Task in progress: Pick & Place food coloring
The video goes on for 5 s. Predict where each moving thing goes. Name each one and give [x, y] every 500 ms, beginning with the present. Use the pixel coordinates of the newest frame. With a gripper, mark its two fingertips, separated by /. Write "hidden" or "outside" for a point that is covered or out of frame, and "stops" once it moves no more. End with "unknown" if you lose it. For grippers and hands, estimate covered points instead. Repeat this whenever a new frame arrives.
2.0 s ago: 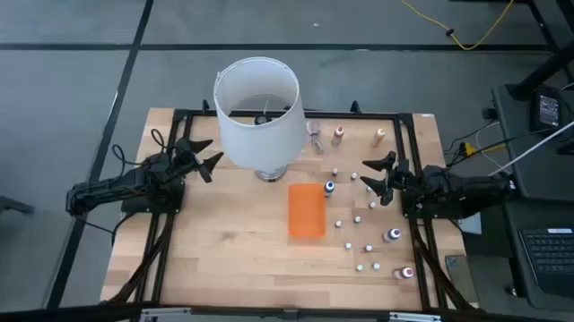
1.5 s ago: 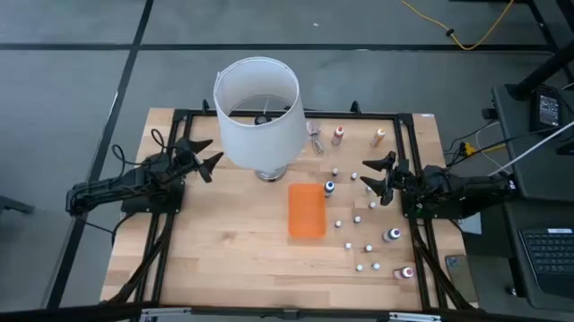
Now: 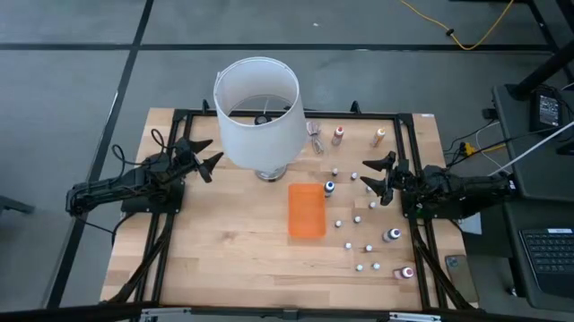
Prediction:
robot's right gripper: [360, 177]/[362, 162] [360, 177]/[362, 162] [361, 176]/[363, 162] [375, 161]/[378, 145] [378, 142]/[384, 125] [375, 114]/[391, 104] [351, 121]/[367, 113] [342, 140]/[351, 124] [341, 161]/[342, 144] [341, 175]/[340, 159] [336, 180]/[335, 165]

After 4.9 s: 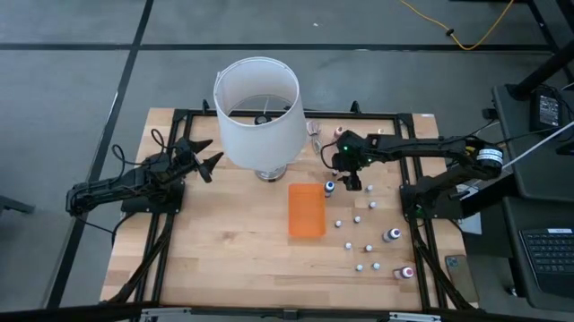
robot's right gripper: [338, 180]/[336, 165] [337, 181]/[335, 167] [336, 177]/[335, 170] [344, 171]/[344, 168] [350, 175]/[351, 172] [349, 204]/[350, 200] [337, 228]/[337, 224] [309, 224]/[309, 220] [300, 224]/[300, 220] [296, 225]/[296, 221] [294, 227]/[294, 223]

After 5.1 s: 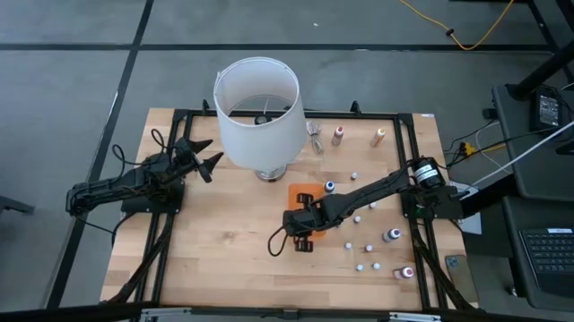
robot's right gripper: [294, 227]/[294, 224] [294, 229]/[294, 224] [294, 229]/[294, 222] [295, 219]/[296, 211] [306, 206]/[311, 193] [338, 197]/[339, 183] [355, 176]/[361, 165] [353, 173]/[362, 165] [350, 177]/[358, 168] [350, 178]/[358, 171] [354, 179]/[358, 175]

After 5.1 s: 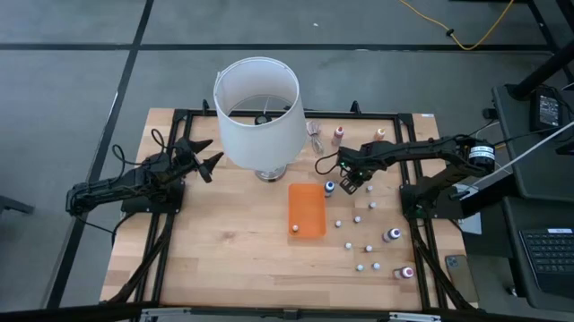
robot's right gripper: [356, 180]/[360, 177] [355, 177]/[359, 173] [353, 175]/[358, 170] [351, 174]/[356, 169] [357, 174]/[359, 172] [361, 175]/[363, 172] [354, 198]/[355, 195] [328, 214]/[329, 211] [310, 219]/[310, 215] [305, 225]/[305, 222] [301, 229]/[302, 226]

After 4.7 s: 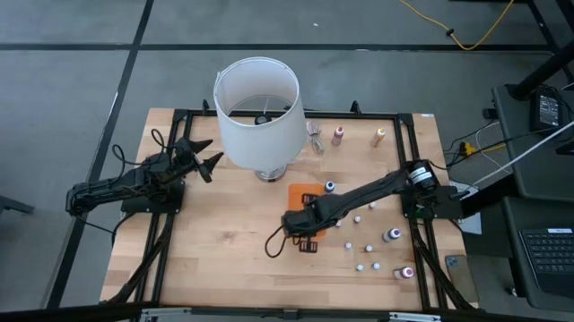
robot's right gripper: [302, 228]/[303, 225] [300, 230]/[300, 226] [299, 231]/[300, 226] [300, 232]/[301, 224] [301, 230]/[302, 221] [311, 220]/[314, 210] [346, 209]/[351, 200] [362, 186]/[370, 178] [366, 185]/[375, 179] [366, 189]/[376, 184] [367, 188]/[371, 186]

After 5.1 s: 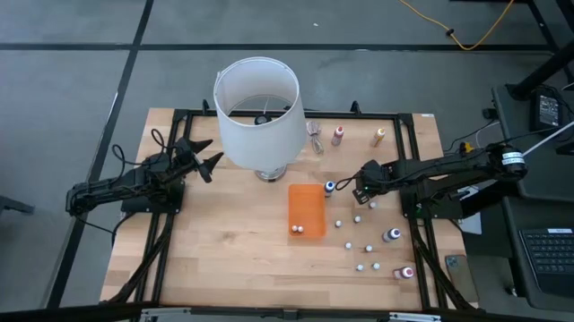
robot's right gripper: [368, 188]/[371, 186] [365, 189]/[368, 186] [348, 201]/[350, 197] [321, 218]/[322, 214] [312, 223]/[313, 219] [307, 229]/[308, 225] stops

